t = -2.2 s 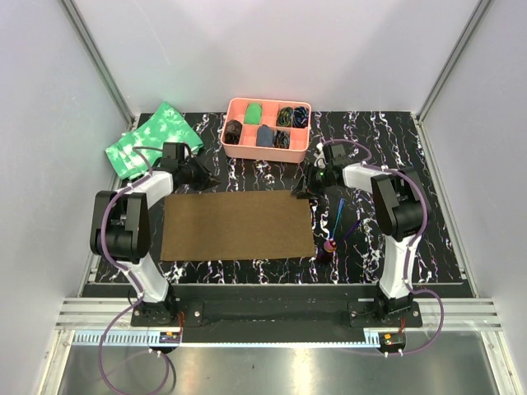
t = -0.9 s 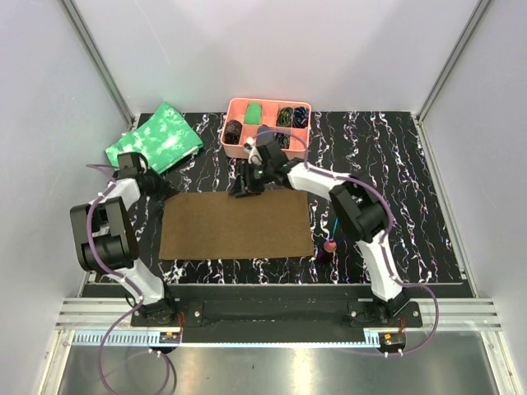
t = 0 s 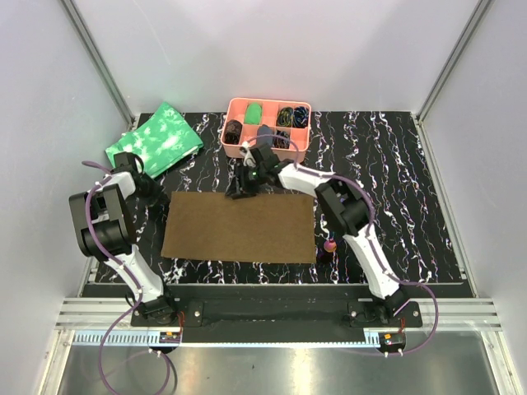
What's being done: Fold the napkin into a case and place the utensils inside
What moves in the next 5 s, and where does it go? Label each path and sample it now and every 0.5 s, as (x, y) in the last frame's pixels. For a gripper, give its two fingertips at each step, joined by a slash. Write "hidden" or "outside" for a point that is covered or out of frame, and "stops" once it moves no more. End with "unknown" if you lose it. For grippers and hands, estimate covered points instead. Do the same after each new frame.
brown cloth napkin: (240, 227) (240, 227) (240, 227) (240, 227) (239, 226) (247, 225) (266, 221) (248, 222) (239, 223) (234, 224) (232, 222)
robot's left gripper: (167, 199)/(168, 199) (176, 182)/(177, 182) (234, 203)/(234, 203) (237, 208)/(237, 208) (240, 210)/(240, 210) (265, 220)/(265, 220) (287, 218)/(287, 218) (222, 220)/(222, 220) (215, 235)/(215, 235) (203, 238)/(203, 238) (205, 236)/(205, 236)
robot's right gripper: (227, 196)/(233, 197) (273, 196)/(281, 198) (301, 212)/(317, 214) (302, 233)/(316, 233) (305, 230)/(305, 230) (314, 219)/(314, 219) (320, 210)/(320, 210) (263, 209)/(263, 209) (225, 218)/(225, 218) (218, 217)/(218, 217) (208, 217)/(208, 217)

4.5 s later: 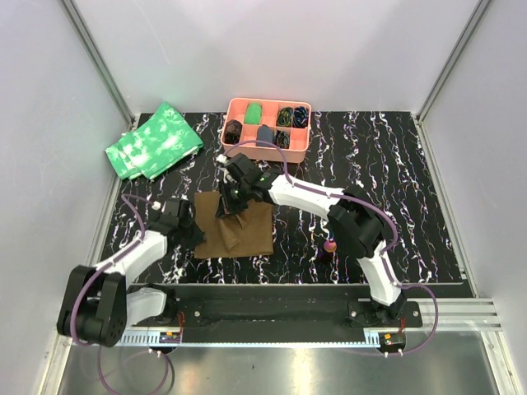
brown cloth napkin: (234, 225) (232, 221) (230, 224) (229, 223) (229, 222) (229, 222) (229, 222) (228, 220) (229, 219) (232, 215) (231, 213)
robot's left gripper: (204, 239)/(204, 239) (205, 236)/(205, 236) (200, 240)/(201, 239) (187, 215)/(196, 209) (195, 227)/(208, 221) (193, 230)/(208, 223) (197, 229)/(202, 227) (201, 221)/(211, 215) (220, 219)/(228, 214) (216, 216)/(224, 211) (209, 192)/(216, 186)
robot's right gripper: (218, 217)/(218, 217) (208, 218)/(208, 218) (205, 219)/(205, 219) (207, 218)/(221, 217) (228, 212)/(242, 211) (229, 217)/(237, 215) (215, 203)/(217, 204) (217, 184)/(227, 192) (241, 201)/(244, 201) (250, 190)/(254, 190) (249, 183)/(253, 183)

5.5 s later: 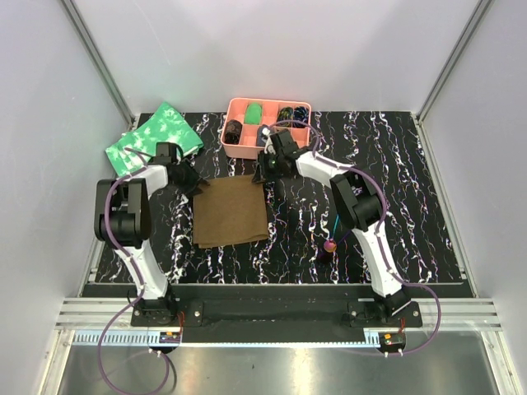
brown cloth napkin: (231, 211) (232, 212) (240, 226) (245, 235) (243, 234) (247, 230) (251, 226) (255, 222) stops
robot's left gripper: (201, 191)/(208, 184) (203, 201)/(210, 194) (224, 231)/(231, 225) (243, 235)/(255, 230) (194, 231)/(206, 223) (206, 250)/(216, 242) (222, 252)/(230, 244) (227, 250)/(228, 249) (228, 249)/(228, 249) (228, 249)/(228, 249) (228, 245)/(228, 245)
robot's right gripper: (254, 182)/(256, 182) (250, 197)/(255, 197) (268, 225)/(270, 225) (279, 196)/(289, 196) (272, 232)/(279, 232) (277, 214)/(292, 215) (292, 236)/(305, 240) (293, 241)/(300, 244) (292, 242)/(295, 245) (293, 245)/(293, 245) (291, 233)/(291, 233)

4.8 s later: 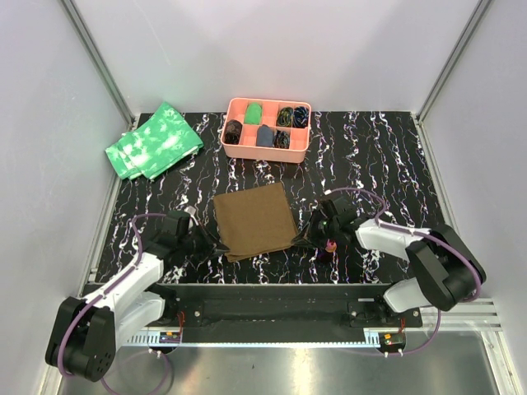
brown cloth napkin: (255, 221) (256, 221) (254, 210) (253, 210) (255, 220) (257, 226) (259, 232) (262, 237) (263, 243) (263, 230) (265, 229)
robot's left gripper: (228, 249)/(228, 249) (228, 221)/(228, 221) (216, 160)/(216, 160) (219, 180)/(219, 180) (235, 237)/(235, 237) (234, 245)/(234, 245) (233, 253)/(233, 253) (236, 262)/(236, 262) (243, 275)/(243, 275) (245, 261)/(245, 261) (230, 224)/(230, 224)
robot's right gripper: (294, 242)/(294, 242) (284, 202)/(284, 202) (275, 151)/(275, 151) (274, 159)/(274, 159) (292, 213)/(292, 213) (296, 229)/(296, 229) (300, 239)/(300, 239) (303, 247)/(303, 247) (306, 253)/(306, 253) (301, 252)/(301, 252) (295, 236)/(295, 236)

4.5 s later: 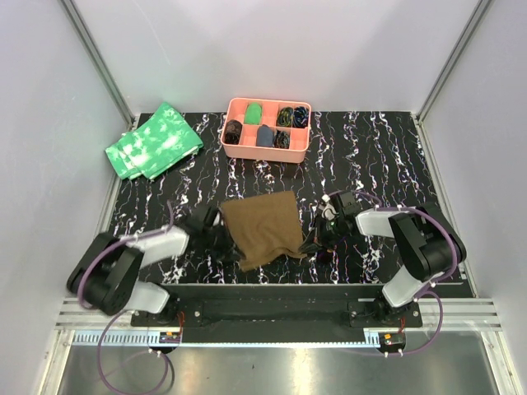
brown cloth napkin: (263, 229) (265, 229) (266, 229) (266, 230) (264, 232) (263, 220) (264, 213) (264, 213) (265, 220) (265, 224) (264, 224)
robot's left gripper: (244, 256)/(244, 256) (230, 224)/(230, 224) (233, 248)/(233, 248) (241, 257)/(242, 256) (243, 256)/(243, 256) (232, 183)/(232, 183) (232, 148)/(232, 148) (231, 152)/(231, 152) (238, 210)/(238, 210) (238, 241)/(238, 241) (236, 249)/(236, 249)
robot's right gripper: (300, 251)/(300, 251) (295, 234)/(295, 234) (302, 247)/(302, 247) (302, 251)/(302, 251) (303, 249)/(303, 249) (291, 172)/(291, 172) (293, 156)/(293, 156) (298, 160)/(298, 160) (307, 208)/(307, 208) (305, 232)/(305, 232) (304, 240)/(304, 240)

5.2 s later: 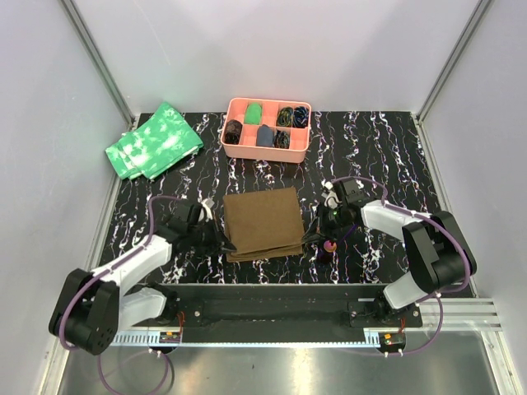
robot's left gripper: (235, 248)/(235, 248) (231, 244)/(231, 244) (231, 253)/(231, 253) (225, 229)/(233, 225) (234, 255)/(234, 255) (233, 210)/(234, 209) (230, 207)/(230, 207) (228, 207)/(228, 207) (226, 200)/(226, 200) (226, 200)/(226, 200) (224, 184)/(228, 182)
robot's right gripper: (304, 241)/(304, 241) (301, 240)/(301, 240) (300, 244)/(300, 244) (297, 230)/(309, 235) (291, 241)/(294, 242) (271, 221)/(276, 223) (229, 246)/(229, 246) (226, 254)/(226, 254) (226, 257)/(226, 257) (227, 260)/(227, 260) (250, 215)/(258, 217)

